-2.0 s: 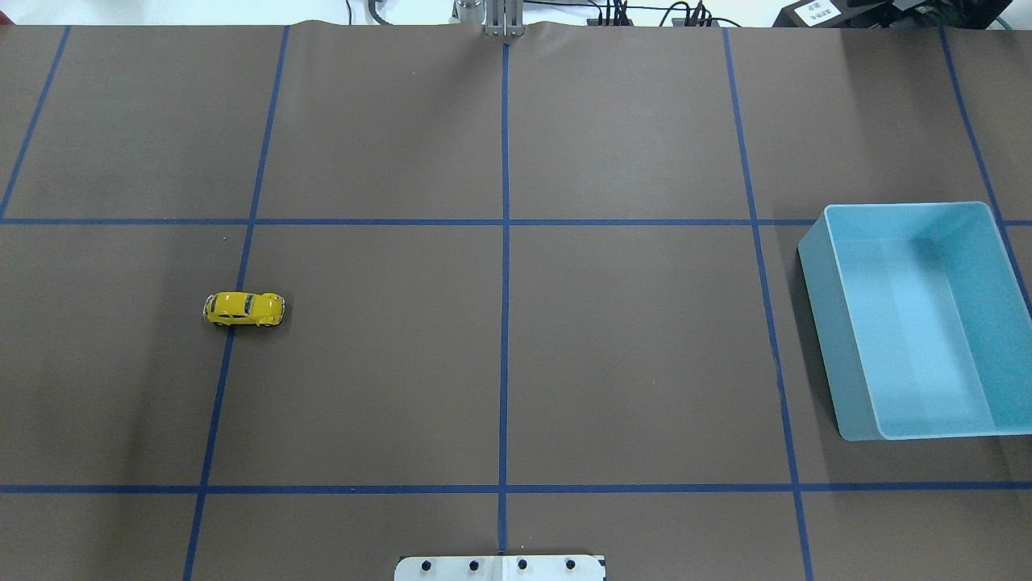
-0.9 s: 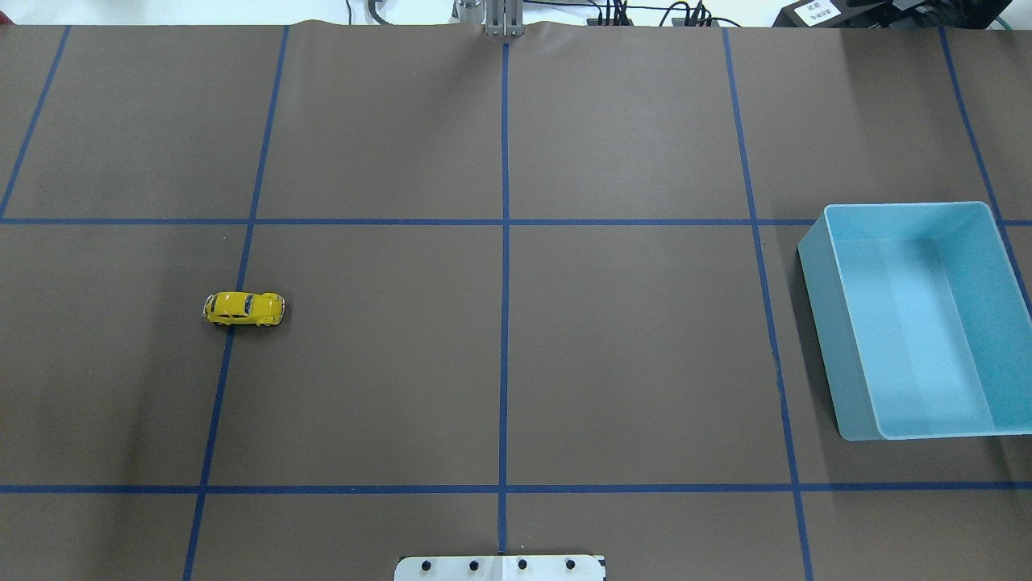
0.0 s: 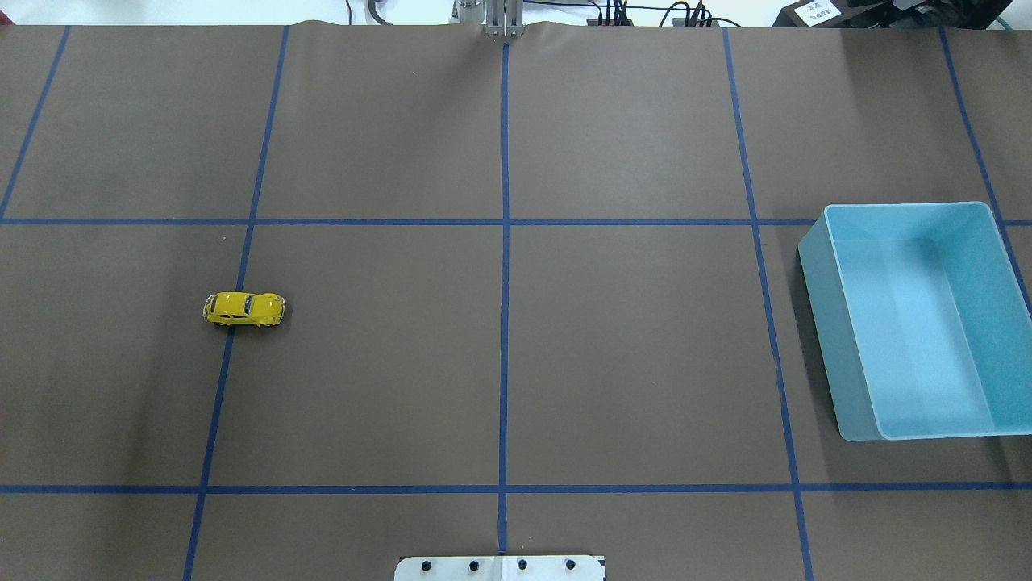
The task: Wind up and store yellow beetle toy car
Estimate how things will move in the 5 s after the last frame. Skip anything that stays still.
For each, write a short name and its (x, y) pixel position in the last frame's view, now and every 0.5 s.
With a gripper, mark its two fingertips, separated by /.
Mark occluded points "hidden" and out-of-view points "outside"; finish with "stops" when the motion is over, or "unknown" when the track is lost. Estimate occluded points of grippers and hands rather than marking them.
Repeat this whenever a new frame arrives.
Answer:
robot's left gripper: outside outside outside outside outside (80, 195)/(117, 241) (174, 234)/(200, 286) (223, 256)/(235, 315) (243, 271)/(240, 331) (247, 275)/(243, 333) (258, 275)/(255, 330)

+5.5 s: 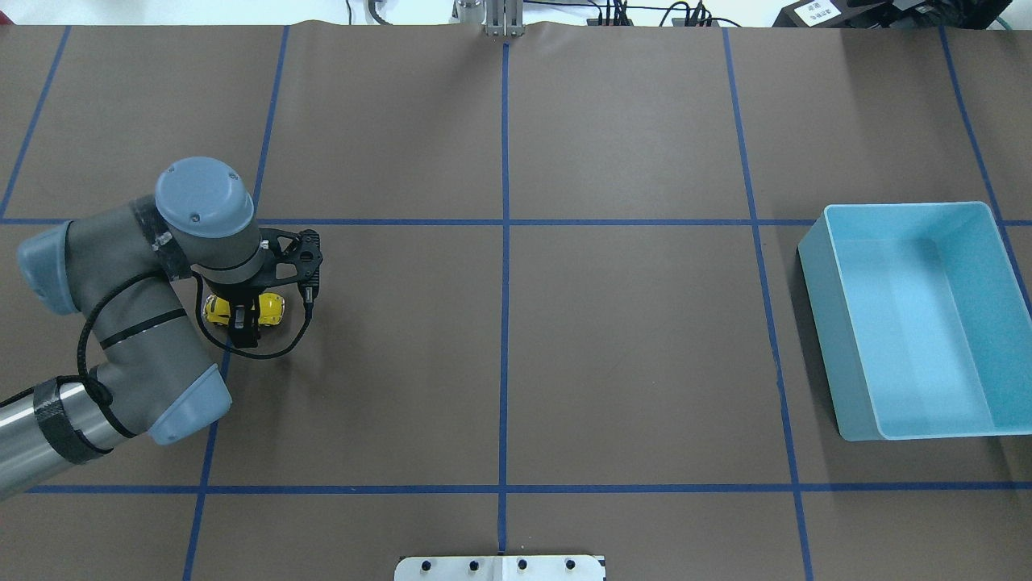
yellow beetle toy car: (243, 308) (244, 308) (245, 307) (248, 295) (247, 284) (247, 285) (250, 293) (248, 297) (241, 299) (235, 301) (229, 305)
robot's left gripper: (258, 281)/(255, 336) (257, 285)/(254, 338) (259, 299)/(257, 332) (262, 306)/(262, 311) (260, 282)/(259, 288) (260, 286)/(260, 292) (264, 294)/(264, 300) (264, 300)/(264, 306) (255, 303)/(255, 308) (251, 305)/(251, 310) (245, 311)/(245, 317)

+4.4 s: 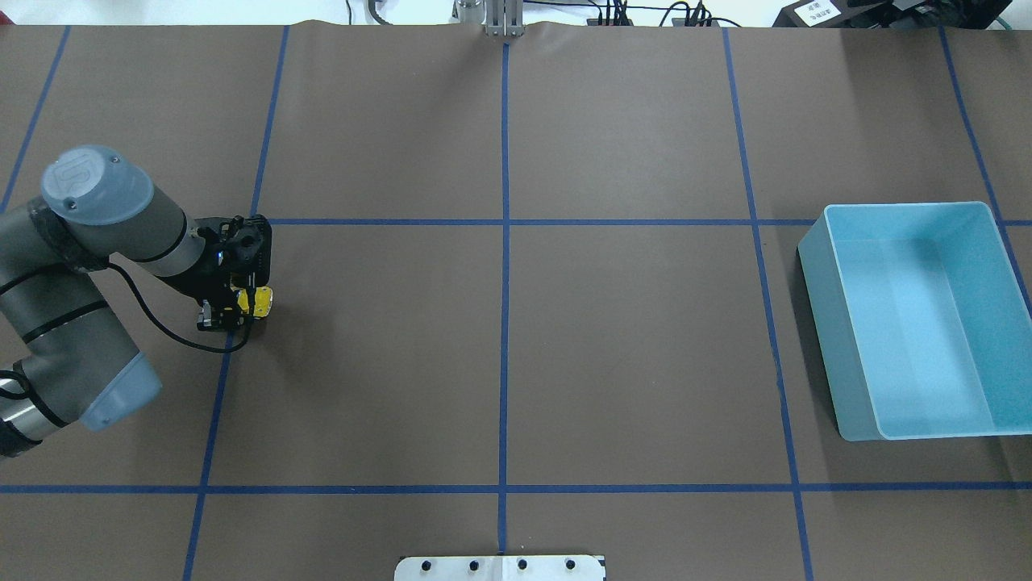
yellow beetle toy car: (235, 300) (229, 305) (223, 308) (215, 313) (206, 316) (197, 315) (189, 316) (181, 317) (174, 321) (170, 323) (164, 323)
robot's left gripper: (252, 305)/(251, 310) (246, 310)/(246, 316) (241, 313)/(240, 318) (231, 318)/(231, 324) (223, 319)/(222, 325) (214, 322)/(213, 327) (206, 318)/(206, 324) (198, 323)/(198, 328) (192, 326)/(191, 332) (187, 329)/(187, 334) (183, 328)/(182, 333)

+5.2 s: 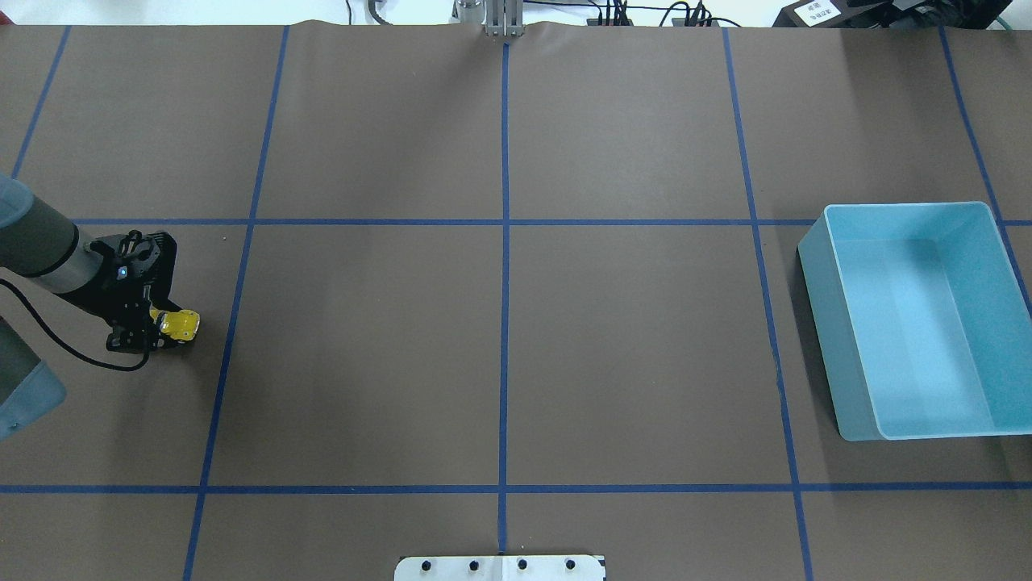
yellow beetle toy car: (161, 323) (157, 324) (152, 323) (188, 324) (307, 323) (582, 311) (663, 306) (723, 302) (769, 299) stops
robot's left gripper: (179, 329)/(178, 334) (174, 331)/(173, 336) (169, 329)/(168, 334) (169, 322)/(166, 341) (168, 301)/(158, 354) (158, 288)/(151, 341) (113, 252)/(127, 299) (51, 217)/(83, 253) outside/(14, 220) outside outside
robot's right gripper: outside outside outside outside outside outside outside outside outside outside (987, 169)/outside

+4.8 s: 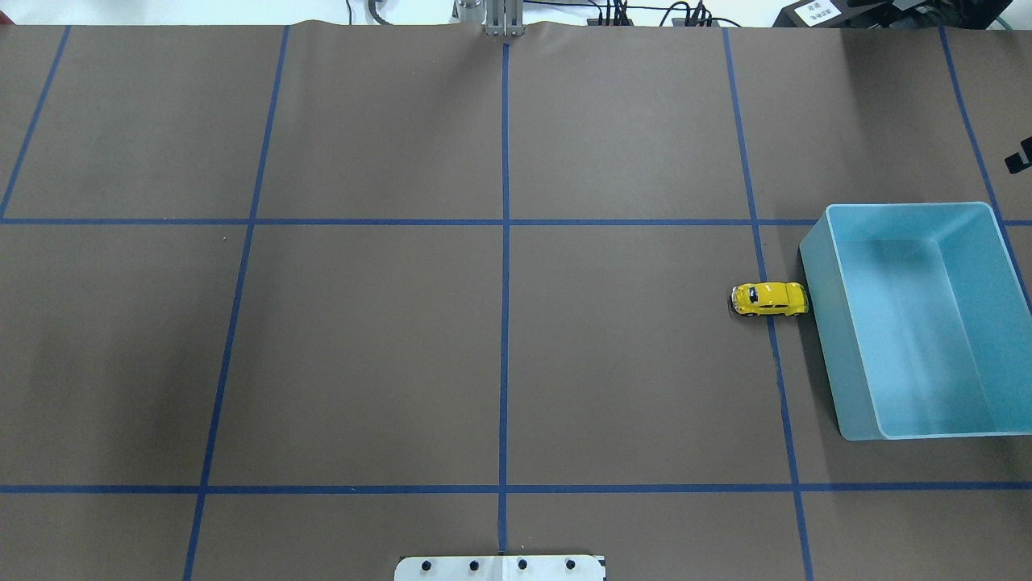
robot's right gripper: (1009, 167)/outside (924, 181)/(977, 155) (820, 204)/(866, 169) (778, 241)/(812, 196) (742, 312)/(756, 257) (755, 319)/(757, 262) (759, 320)/(759, 262) (760, 323)/(758, 267) (769, 328)/(765, 272) (768, 318)/(766, 289) (763, 308)/(761, 279)

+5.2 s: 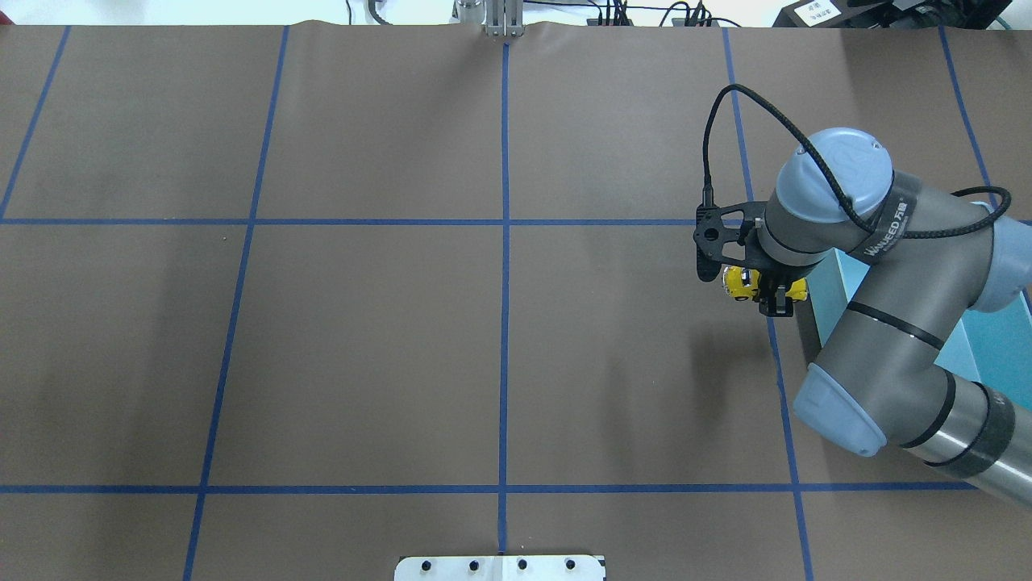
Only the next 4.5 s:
yellow beetle toy car: (764, 282) (849, 279) (936, 300) (930, 312) (911, 324) stops
robot's right gripper: (763, 298)/(762, 268) (851, 289)/(847, 257) (939, 318)/(933, 287) (937, 332)/(931, 303) (924, 336)/(917, 304) (977, 329)/(972, 269) outside outside outside outside

